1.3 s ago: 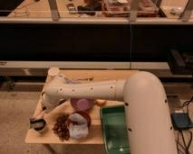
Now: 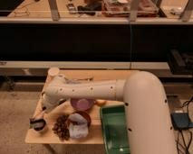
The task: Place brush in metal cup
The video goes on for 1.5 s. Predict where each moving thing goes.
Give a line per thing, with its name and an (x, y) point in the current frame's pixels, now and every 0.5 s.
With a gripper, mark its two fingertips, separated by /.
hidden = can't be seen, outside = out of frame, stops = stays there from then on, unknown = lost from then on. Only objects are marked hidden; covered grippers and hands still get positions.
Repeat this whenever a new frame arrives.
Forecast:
robot's right gripper: (46, 111)/(42, 106) (51, 115)/(38, 102) stops

